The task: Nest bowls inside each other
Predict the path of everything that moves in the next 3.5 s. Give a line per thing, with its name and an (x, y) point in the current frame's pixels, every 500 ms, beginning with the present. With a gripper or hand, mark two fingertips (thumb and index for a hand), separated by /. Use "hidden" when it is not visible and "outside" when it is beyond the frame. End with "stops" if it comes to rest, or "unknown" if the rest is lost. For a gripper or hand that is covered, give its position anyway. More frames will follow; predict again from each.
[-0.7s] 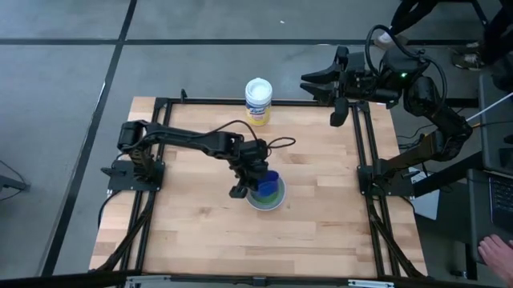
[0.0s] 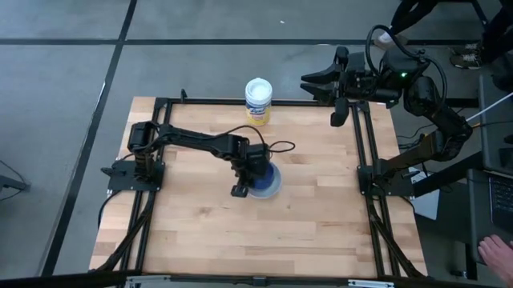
human hand: (510, 242)/(493, 235) (510, 239)/(495, 232) (510, 237)/(497, 228) (511, 233)/(497, 223) stops
robot's left gripper: (254, 187)/(253, 187) (253, 174)/(251, 180) (273, 145)/(273, 153) (205, 53)/(205, 60) (141, 91)/(140, 99) (84, 106)/(83, 114) (95, 138)/(95, 143) (118, 137)/(119, 143)
robot's right gripper: (300, 85)/(301, 78) (300, 87)/(301, 79) (300, 91)/(301, 83) (346, 89)/(346, 82) (363, 103)/(364, 98) (398, 111)/(398, 102) (396, 123)/(397, 114) (371, 132)/(373, 123)

